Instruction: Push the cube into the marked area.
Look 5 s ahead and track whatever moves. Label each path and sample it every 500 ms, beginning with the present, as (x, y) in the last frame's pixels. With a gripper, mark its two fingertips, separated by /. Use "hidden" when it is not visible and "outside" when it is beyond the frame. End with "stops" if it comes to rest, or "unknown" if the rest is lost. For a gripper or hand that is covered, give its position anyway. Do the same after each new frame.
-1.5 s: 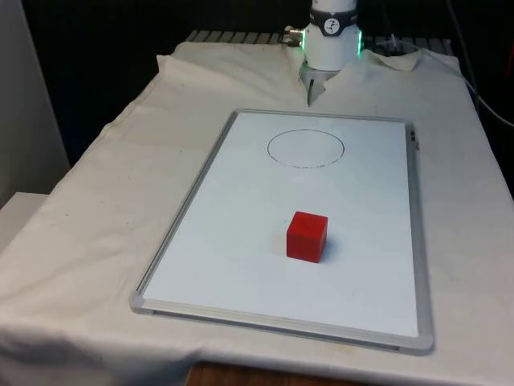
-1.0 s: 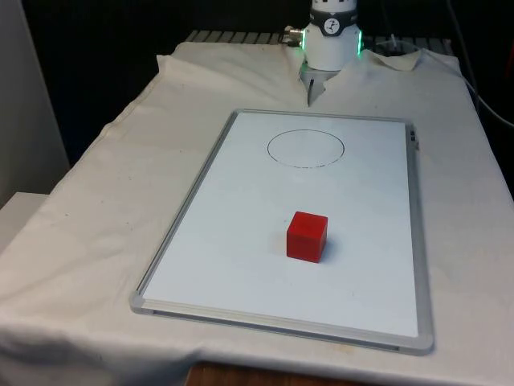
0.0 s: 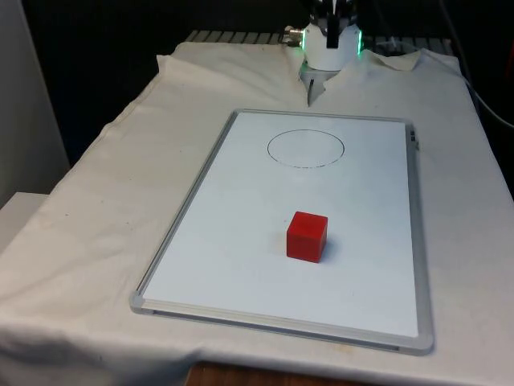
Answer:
red cube: (307, 236) (307, 236) (307, 236) (307, 236) (307, 236) (307, 236) (307, 236) (307, 236) (309, 231) (309, 225) (307, 219)
black robot gripper: (329, 47)/(336, 47) (330, 91)/(337, 91) (331, 135)/(338, 135) (331, 184)/(337, 184) (325, 230)/(332, 231) (318, 261)/(324, 261) (311, 277)/(317, 277) (308, 261)/(314, 261) (313, 251)/(318, 251) (301, 242)/(307, 242) (286, 232)/(291, 232)

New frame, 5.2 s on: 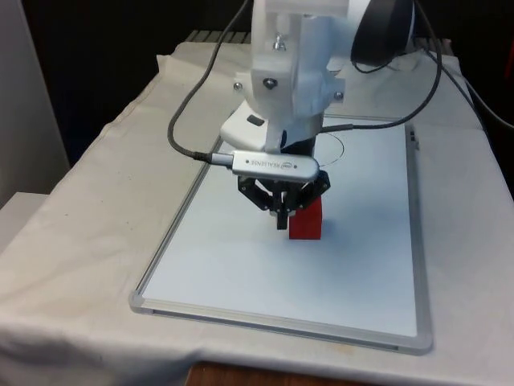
red cube: (306, 217) (306, 217) (306, 216) (306, 214) (306, 211) (306, 203) (307, 194) hidden (309, 171) (306, 165) (304, 155)
black robot gripper: (279, 228)/(284, 228) (279, 224)/(284, 224) (285, 228)/(290, 228) (293, 234)/(298, 234) (300, 240)/(306, 240) (300, 223)/(306, 223) (300, 206)/(305, 206) (305, 194)/(310, 194) (308, 188)/(312, 188) (302, 179)/(307, 179) (294, 168)/(299, 169)

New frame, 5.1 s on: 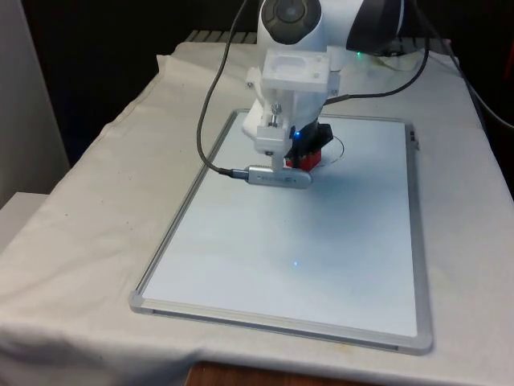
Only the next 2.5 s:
red cube: (304, 153) (311, 143) (315, 139) stops
black robot gripper: (293, 166)/(298, 167) (296, 150)/(300, 150) (293, 144)/(298, 145) (297, 139)/(301, 140) (299, 134)/(304, 134) (299, 127)/(304, 127)

